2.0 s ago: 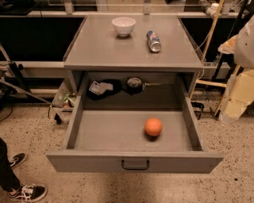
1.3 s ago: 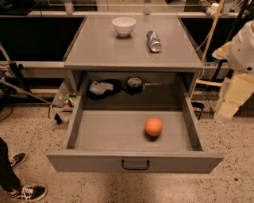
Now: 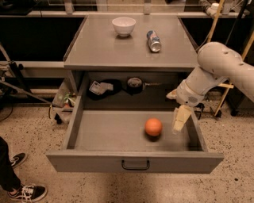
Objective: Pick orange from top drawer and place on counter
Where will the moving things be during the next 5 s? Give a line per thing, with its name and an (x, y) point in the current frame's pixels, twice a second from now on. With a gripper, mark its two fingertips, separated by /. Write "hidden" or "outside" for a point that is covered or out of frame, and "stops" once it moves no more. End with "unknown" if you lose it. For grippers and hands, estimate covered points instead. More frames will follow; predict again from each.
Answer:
orange: (153, 127) (153, 127) (153, 127) (153, 127) (153, 127) (153, 127) (154, 128) (154, 126) (158, 109) (162, 84) (154, 64)
robot gripper: (175, 132)/(167, 96) (172, 134)/(165, 98) (166, 138)/(159, 103) (156, 141)/(149, 108) (154, 142)/(147, 110) (150, 140)/(146, 115) (148, 136)/(144, 120) (148, 134)/(144, 119) (151, 117)/(147, 101) (155, 93)/(151, 76) (146, 71)/(144, 56)

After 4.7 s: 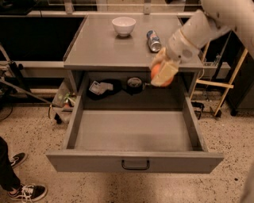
orange: (162, 75) (149, 58) (146, 48) (146, 44) (140, 40) (136, 44) (134, 48) (134, 51) stops
robot gripper: (154, 83)/(151, 67) (141, 65)/(141, 51) (137, 55)/(138, 41) (137, 51)/(138, 37) (131, 46)/(133, 34) (127, 51)/(129, 38) (126, 55)/(128, 42) (126, 57)/(127, 44) (126, 59)/(128, 43) (126, 63)/(131, 38) (128, 63)/(135, 32)

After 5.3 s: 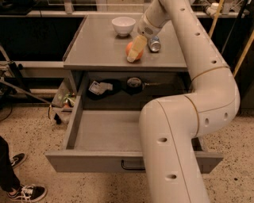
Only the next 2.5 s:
robot gripper: (130, 60)/(138, 29) (147, 50)/(158, 14) (163, 43)/(175, 5) (172, 37)/(187, 1) (172, 31)/(188, 0) (172, 24)/(189, 0)

